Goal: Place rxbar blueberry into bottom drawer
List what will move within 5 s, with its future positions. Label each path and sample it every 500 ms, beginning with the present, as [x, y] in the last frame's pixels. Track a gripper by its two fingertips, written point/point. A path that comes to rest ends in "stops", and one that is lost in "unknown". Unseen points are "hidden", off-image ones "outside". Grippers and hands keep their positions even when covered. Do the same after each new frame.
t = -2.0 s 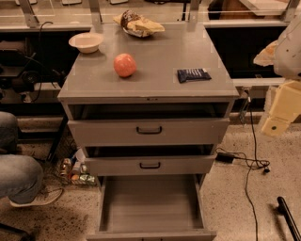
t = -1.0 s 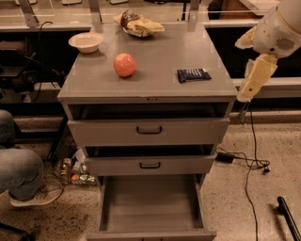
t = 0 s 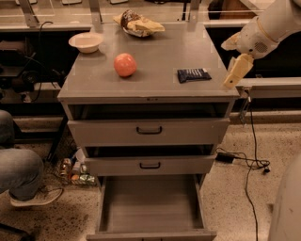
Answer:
dark blue rxbar: [194, 75] [194, 75] [194, 75] [194, 75] [194, 75] [194, 76] [194, 78] [194, 80] [195, 79] [204, 67] [215, 64]
robot gripper: [226, 87]/[222, 46] [216, 86]/[210, 46] [207, 86]/[203, 48] [200, 88]/[198, 50] [197, 90]/[196, 54] [194, 90]/[193, 61] [190, 90]/[189, 68] [189, 86]/[189, 72] [190, 83]/[190, 71] [199, 72]/[198, 60] [209, 68]/[208, 57]

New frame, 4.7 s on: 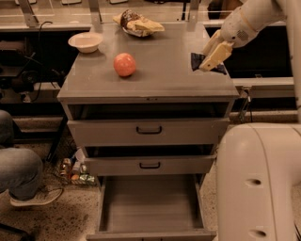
dark blue rxbar: [207, 64] [218, 64] [224, 69] [228, 76] [232, 84] [225, 119] [211, 154] [202, 175] [198, 184] [183, 205] [174, 213]
robot gripper: [202, 70]/[201, 57] [212, 68]/[211, 56] [218, 72]/[216, 61] [222, 80]/[220, 68] [225, 88]/[224, 75] [217, 122]/[216, 109] [203, 156]/[203, 144] [194, 177]/[195, 165] [189, 184]/[191, 173] [174, 205]/[177, 195] [166, 211]/[170, 203]

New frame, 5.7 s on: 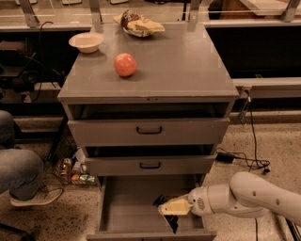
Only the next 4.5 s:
dark blue rxbar: [167, 213] [165, 206] [165, 202] [163, 202] [162, 203] [160, 204] [154, 205] [149, 204] [145, 203] [139, 203]
robot gripper: [160, 210]/[164, 204] [159, 204]/[162, 198] [158, 200]/[161, 194] [157, 201]/[160, 195] [156, 201]/[159, 196] [155, 202]/[157, 197] [149, 203]/[152, 199] [143, 203]/[146, 198] [140, 201]/[142, 197] [135, 205]/[139, 196]

